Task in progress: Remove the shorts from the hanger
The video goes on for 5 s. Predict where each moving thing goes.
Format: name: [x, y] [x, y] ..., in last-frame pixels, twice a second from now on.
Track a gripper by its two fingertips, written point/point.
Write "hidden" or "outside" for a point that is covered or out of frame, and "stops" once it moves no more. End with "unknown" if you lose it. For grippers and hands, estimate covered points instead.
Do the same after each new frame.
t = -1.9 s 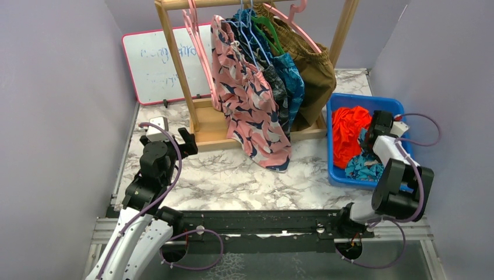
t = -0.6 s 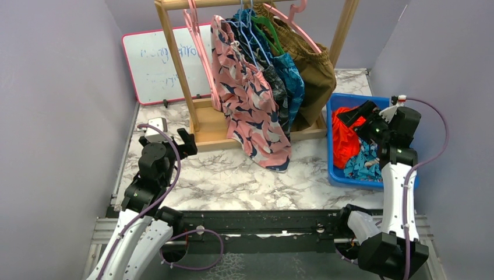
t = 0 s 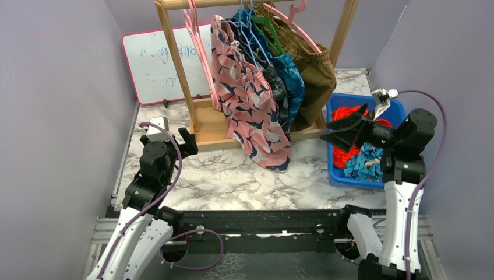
pink patterned shorts: [249, 101] [249, 101] [249, 101] [248, 101] [248, 101] [247, 102] [246, 102] [244, 101] [243, 99] [242, 111] [245, 138]
light blue wire hanger: [240, 39] [240, 39] [240, 39] [240, 39] [239, 39] [238, 39] [236, 38] [236, 38] [238, 40] [245, 63] [249, 118]
robot's right gripper: [322, 134]/[326, 124] [270, 147]/[277, 137] [259, 115]/[271, 109] [258, 90]/[270, 87] [253, 82]/[261, 79] [250, 83]/[257, 80] [250, 80]/[251, 79] [250, 75]/[251, 75] [248, 72]/[249, 72] [266, 109]/[267, 108] [285, 149]/[286, 149]

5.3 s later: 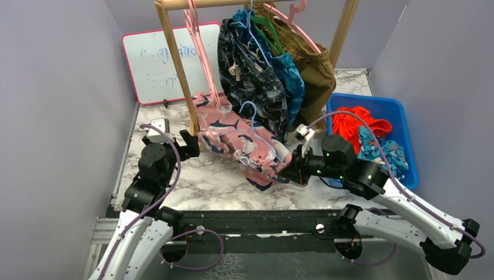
pink patterned shorts: [241, 142] [238, 162] [235, 174] [252, 169] [247, 175] [246, 181] [246, 183] stops
light blue wire hanger: [247, 139] [244, 168] [245, 166] [265, 137] [241, 140] [226, 149] [219, 153] [219, 153] [222, 155] [222, 155] [218, 158]
robot's left gripper: [172, 139]/[196, 136] [166, 138]/[190, 135] [161, 140]/[185, 135] [146, 146]/[170, 136] [141, 147]/[164, 136] [195, 140]/[214, 143] [204, 142]/[219, 145] [209, 140]/[216, 140] [217, 134]/[220, 134] [218, 136]/[220, 136] [217, 138]/[217, 138]
robot's right gripper: [278, 173]/[279, 172] [285, 199]/[285, 198] [285, 194]/[285, 193] [300, 172]/[300, 171] [277, 156]/[278, 155] [262, 168]/[263, 167] [253, 170]/[253, 169] [252, 171]/[252, 170] [257, 175]/[257, 174] [256, 175]/[257, 174] [254, 176]/[260, 164]

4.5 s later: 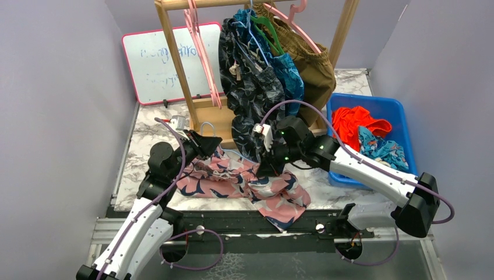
pink patterned shorts: [245, 183] [243, 185] [239, 186] [235, 186] [233, 185] [232, 187] stops
light blue wire hanger: [222, 155] [218, 158] [214, 160] [210, 161] [208, 159] [212, 160] [214, 162] [214, 161] [212, 160] [206, 159] [204, 158]
robot's left gripper: [218, 136]/[220, 137] [217, 138]/[217, 138] [209, 139]/[209, 139] [201, 141]/[201, 141] [198, 138]/[198, 138] [204, 140]/[204, 140] [208, 141]/[208, 141] [209, 141]/[209, 141] [206, 140]/[206, 140] [191, 140]/[191, 140] [182, 142]/[182, 142]
robot's right gripper: [256, 175]/[257, 174] [255, 175]/[260, 163] [260, 168]/[262, 165] [265, 162]/[265, 162] [280, 149]/[280, 149] [261, 168]/[267, 158] [257, 170]/[258, 168] [254, 172]/[256, 169] [262, 161]/[262, 161] [268, 157]/[268, 157] [268, 159]/[268, 159]

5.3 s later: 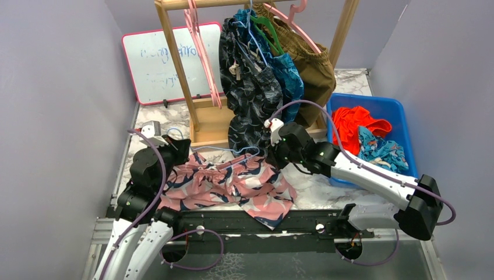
light blue wire hanger: [204, 156] [220, 163] [220, 163] [220, 162] [221, 162] [230, 154] [250, 135] [242, 143] [235, 151] stops
robot's left gripper: [189, 139]/[189, 139] [206, 140]/[206, 140] [208, 140]/[208, 140] [207, 139]/[208, 139] [203, 139]/[211, 139] [199, 137]/[216, 137] [192, 139]/[211, 137] [212, 143]/[228, 142] [221, 135]/[233, 135] [235, 134]/[236, 135] [235, 134]/[237, 134]
robot's right gripper: [267, 160]/[267, 160] [266, 164]/[274, 153] [261, 174]/[268, 161] [264, 173]/[267, 167] [268, 170]/[268, 170] [276, 161]/[276, 161] [291, 144]/[291, 144] [279, 153]/[279, 153] [278, 161]/[278, 161] [280, 165]/[280, 164] [274, 173]/[274, 173]

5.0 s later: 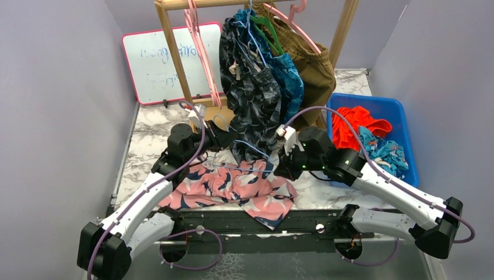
light blue wire hanger: [233, 153] [239, 147] [249, 130] [251, 95] [247, 60] [236, 42] [227, 48] [222, 57] [220, 57] stops
robot's left gripper: [235, 134]/[237, 134] [225, 134]/[238, 137] [205, 140]/[224, 143] [184, 140]/[207, 141] [183, 142]/[207, 144] [184, 143]/[207, 144] [184, 143]/[207, 144] [184, 143]/[207, 144] [180, 142]/[204, 142] [159, 144]/[183, 137] [160, 144]/[183, 137]
robot's right gripper: [274, 173]/[274, 173] [282, 165]/[282, 165] [284, 155]/[284, 155] [278, 129]/[278, 129] [271, 95]/[271, 95] [259, 74]/[259, 74] [249, 84]/[252, 83] [250, 111]/[266, 101] [244, 166]/[253, 153] [226, 192]/[231, 170] [213, 187]/[219, 166]

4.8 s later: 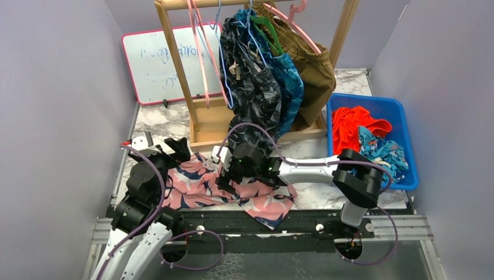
pink patterned shorts: [229, 189] [231, 190] [235, 184] [264, 176] [294, 169] [324, 161] [328, 149] [332, 140] [337, 136] [356, 121] [377, 108]
robot's left gripper: [160, 144]/[184, 137] [159, 144]/[183, 137] [160, 145]/[184, 137] [161, 144]/[185, 138] [163, 144]/[186, 138] [163, 145]/[187, 138] [165, 145]/[189, 138] [167, 145]/[191, 139] stops
robot's right gripper: [217, 187]/[223, 166] [223, 190]/[226, 178] [231, 175]/[231, 174] [254, 165]/[255, 165] [287, 148]/[288, 147] [333, 135]/[334, 135] [342, 119]/[342, 119] [342, 112]/[343, 112] [343, 107]/[344, 107] [388, 88]/[388, 88] [402, 69]/[402, 69]

